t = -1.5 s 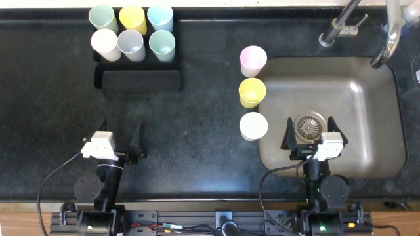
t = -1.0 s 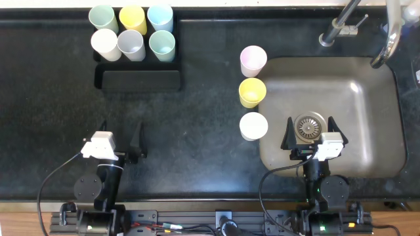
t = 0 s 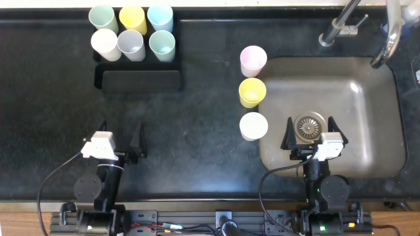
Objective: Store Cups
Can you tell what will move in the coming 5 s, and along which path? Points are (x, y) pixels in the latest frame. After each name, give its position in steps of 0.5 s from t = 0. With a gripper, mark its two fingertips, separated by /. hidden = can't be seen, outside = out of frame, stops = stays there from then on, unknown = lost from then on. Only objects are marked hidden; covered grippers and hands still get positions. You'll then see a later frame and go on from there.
pink cup: (253, 61) (253, 61) (253, 61) (253, 61) (253, 61) (253, 61) (224, 59) (150, 51) (93, 49) (102, 66) (105, 68)
left gripper: (106, 120)/(141, 122) (97, 109)/(136, 110) (89, 98)/(130, 98) (167, 20)/(184, 36) (245, 45)/(248, 54) (248, 50)/(250, 63) (221, 51)/(222, 66) (150, 43)/(149, 60) (95, 41)/(93, 60) (104, 58)/(102, 75) (107, 60)/(105, 76)

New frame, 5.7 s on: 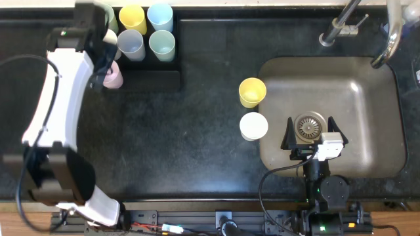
yellow cup: (252, 92) (252, 92) (252, 93) (251, 91) (185, 68) (134, 65) (132, 71) stops
left gripper: (108, 63)/(108, 72) (201, 75)/(204, 83) (246, 82)/(249, 93) (248, 83)/(250, 98) (184, 60)/(183, 77) (136, 57)/(133, 74) (133, 64)/(132, 80) (135, 65)/(134, 81) (135, 69)/(135, 80) (117, 71)/(131, 80) (83, 84)/(119, 86)

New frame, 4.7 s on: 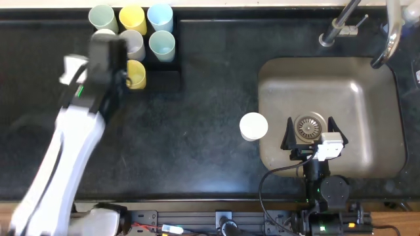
white cup: (253, 127) (253, 127) (253, 127) (253, 127) (253, 127) (253, 127) (253, 127) (253, 127) (255, 126) (240, 109) (198, 77)
left gripper: (105, 71)/(129, 81) (69, 93)/(113, 89) (100, 116)/(139, 119) (105, 120)/(142, 122) stops
right gripper: (290, 117)/(330, 117) (290, 117)/(330, 117) (290, 117)/(330, 117) (290, 117)/(330, 117) (289, 117)/(329, 116) (280, 111)/(318, 109) (262, 122)/(296, 123) (253, 136)/(283, 139) (262, 130)/(276, 131) (250, 113)/(256, 114) (207, 82)/(212, 81)

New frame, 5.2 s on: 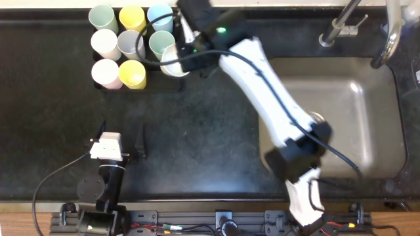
white cup: (175, 61) (163, 66) (164, 68) (165, 70) (164, 71) stops
right gripper: (184, 66)/(188, 65) (170, 72)/(175, 71) (169, 74)/(176, 72) (168, 76)/(177, 74) (172, 70)/(185, 67) (226, 72)/(251, 70) (300, 99)/(339, 98) (304, 113)/(352, 112) (293, 116)/(338, 113) (283, 119)/(324, 116) (283, 119)/(324, 116)

